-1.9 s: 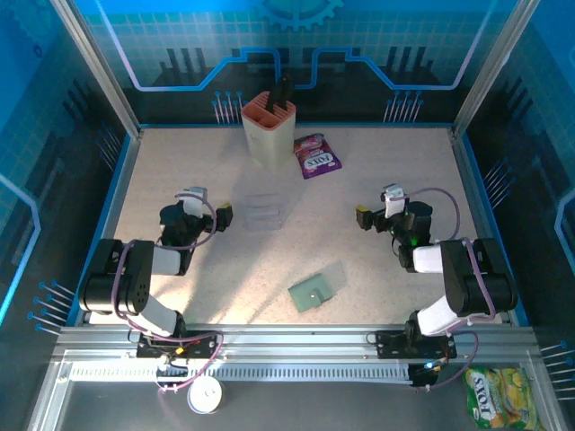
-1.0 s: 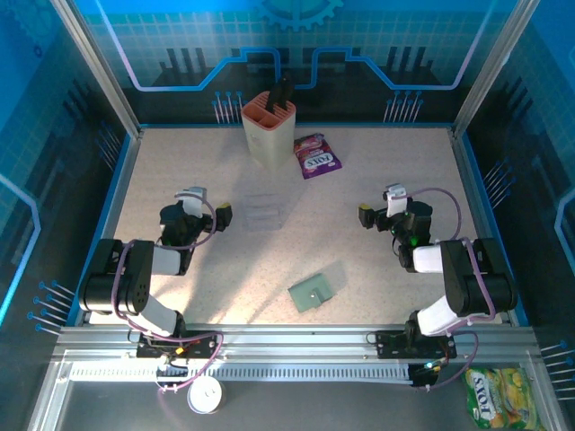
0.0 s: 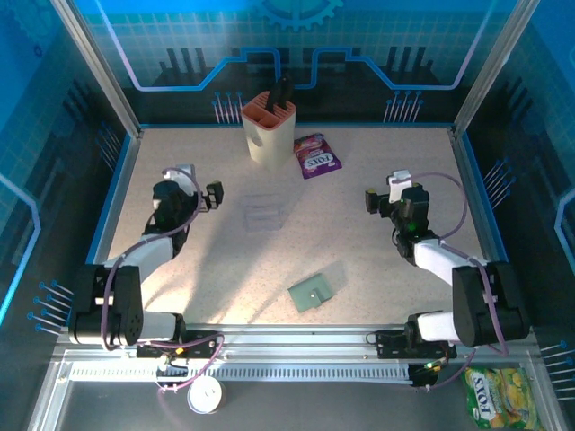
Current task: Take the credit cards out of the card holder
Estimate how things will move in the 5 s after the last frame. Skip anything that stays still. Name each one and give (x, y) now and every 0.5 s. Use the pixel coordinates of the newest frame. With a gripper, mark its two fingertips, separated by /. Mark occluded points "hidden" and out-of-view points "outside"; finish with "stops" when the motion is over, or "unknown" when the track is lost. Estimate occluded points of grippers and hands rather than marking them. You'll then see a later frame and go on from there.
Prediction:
green card holder: (311, 293) (311, 293) (311, 293) (311, 293) (311, 293) (310, 293) (311, 290) (316, 282) (320, 270) (320, 260) (309, 263)
clear plastic card stand: (262, 212) (262, 212) (262, 212) (262, 212) (262, 212) (262, 212) (262, 212) (262, 212) (262, 212) (266, 212) (285, 210)
robot's left gripper: (187, 184)/(216, 183) (184, 187)/(212, 179) (196, 199)/(220, 185) (203, 208)/(226, 194) (199, 203)/(224, 193) (201, 210)/(226, 200) (202, 210)/(227, 201) (217, 216)/(242, 208) (230, 218)/(252, 206) (242, 216)/(261, 202) (269, 215)/(288, 202)
robot's right gripper: (373, 190)/(405, 186) (359, 183)/(382, 183) (319, 203)/(339, 201) (308, 244)/(334, 254) (317, 276)/(335, 302) (313, 276)/(327, 301) (312, 277)/(324, 297) (316, 266)/(333, 280) (320, 260)/(340, 263) (313, 251)/(333, 251) (301, 253)/(321, 253)

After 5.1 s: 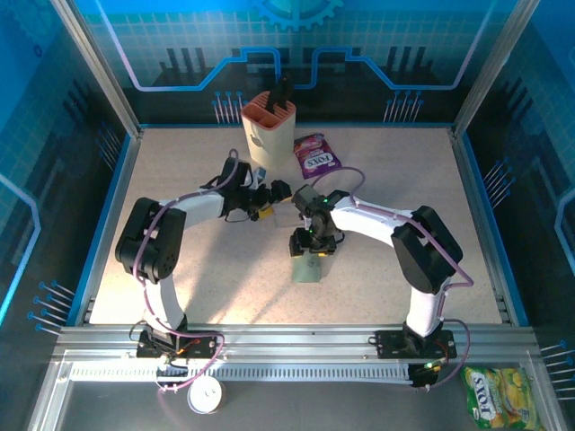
green card holder: (306, 264) (300, 272) (299, 274) stops
clear plastic card stand: (290, 209) (301, 206) stops
robot's left gripper: (273, 210)/(291, 197) (284, 201)/(302, 188) (276, 199)/(295, 187) (275, 221)/(288, 213) (276, 246)/(288, 239) (268, 250)/(281, 242) (264, 258)/(276, 250) (265, 258)/(275, 250) (275, 266)/(284, 259) (283, 270)/(288, 267) (290, 273)/(291, 272)
robot's right gripper: (297, 255)/(316, 255) (290, 265)/(310, 264) (287, 262)/(313, 261) (294, 260)/(317, 259) (294, 275)/(311, 273) (297, 274)/(310, 271) (297, 273)/(308, 270) (299, 274)/(306, 272) (301, 273)/(305, 273) (302, 273)/(303, 273) (299, 273)/(300, 273)

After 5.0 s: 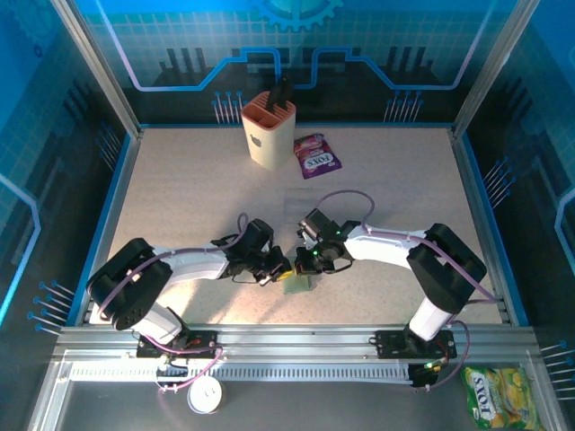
green card holder: (296, 275) (296, 275) (297, 274) (296, 274) (296, 274) (297, 274) (296, 274) (295, 272) (299, 266) (303, 261) (297, 259)
robot's left gripper: (290, 273)/(291, 272) (290, 273)/(290, 273) (292, 273)/(292, 273) (290, 273)/(293, 270) (288, 270)/(293, 266) (286, 263)/(291, 260) (284, 263)/(288, 260) (283, 264)/(287, 260) (280, 261)/(285, 257) (271, 252)/(275, 248) (265, 253)/(269, 248)
robot's right gripper: (299, 273)/(300, 273) (301, 272)/(302, 272) (316, 271)/(316, 271) (320, 275)/(328, 274) (318, 275)/(323, 275) (314, 274)/(319, 274) (314, 274)/(317, 274) (309, 271)/(311, 271) (318, 261)/(319, 261) (320, 256)/(321, 256) (314, 249)/(315, 249)

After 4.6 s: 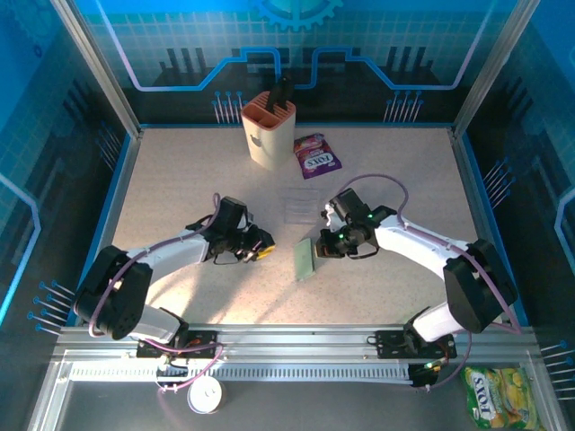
green card holder: (304, 260) (295, 258) (291, 257) (293, 256) (296, 256) (299, 257) (303, 257) stops
robot's left gripper: (270, 250)/(274, 246) (263, 253)/(267, 249) (262, 252)/(266, 248) (269, 252)/(270, 251) (281, 252)/(281, 252) (280, 254)/(280, 254) (278, 254)/(278, 254) (277, 257)/(277, 257) (273, 259)/(274, 258) (270, 258)/(271, 257) (275, 252)/(276, 251)
robot's right gripper: (319, 254)/(320, 254) (310, 248)/(312, 248) (302, 243)/(303, 243) (311, 243)/(312, 243) (323, 251)/(324, 251) (328, 255)/(330, 255) (335, 255)/(336, 255) (336, 255)/(337, 255) (336, 258)/(340, 258) (337, 259)/(351, 258) (333, 246)/(348, 244)

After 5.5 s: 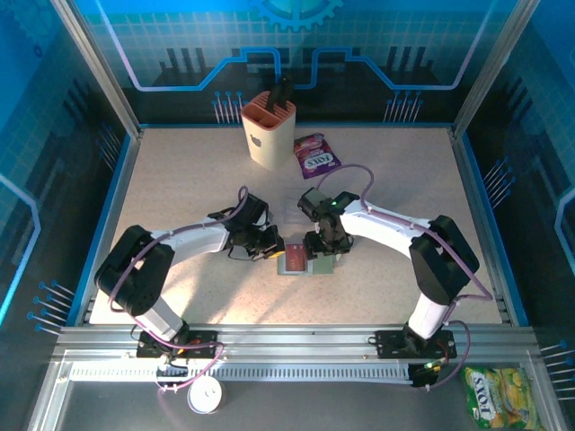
robot's left gripper: (282, 252)/(284, 251) (283, 252)/(284, 252) (283, 253)/(285, 252) (281, 254)/(282, 253) (276, 248)/(278, 247) (276, 248)/(278, 247) (280, 249)/(281, 248) (279, 259)/(280, 258) stops
robot's right gripper: (313, 256)/(334, 253) (316, 259)/(343, 254) (317, 264)/(345, 260) (317, 264)/(345, 260) (311, 264)/(338, 260) (310, 265)/(337, 261) (310, 260)/(336, 256) (294, 257)/(310, 257) (290, 257)/(299, 257) stops

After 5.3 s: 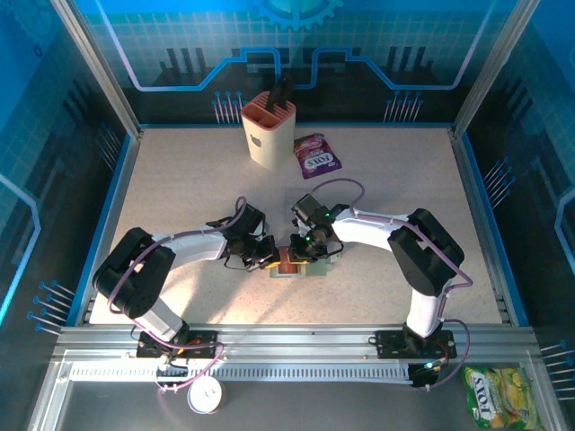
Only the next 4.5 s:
robot's right gripper: (293, 262)/(297, 262) (289, 261)/(299, 262) (295, 263)/(305, 263) (297, 262)/(308, 262) (296, 259)/(309, 260) (296, 260)/(308, 261) (295, 258)/(304, 259) (297, 258)/(308, 259) stops

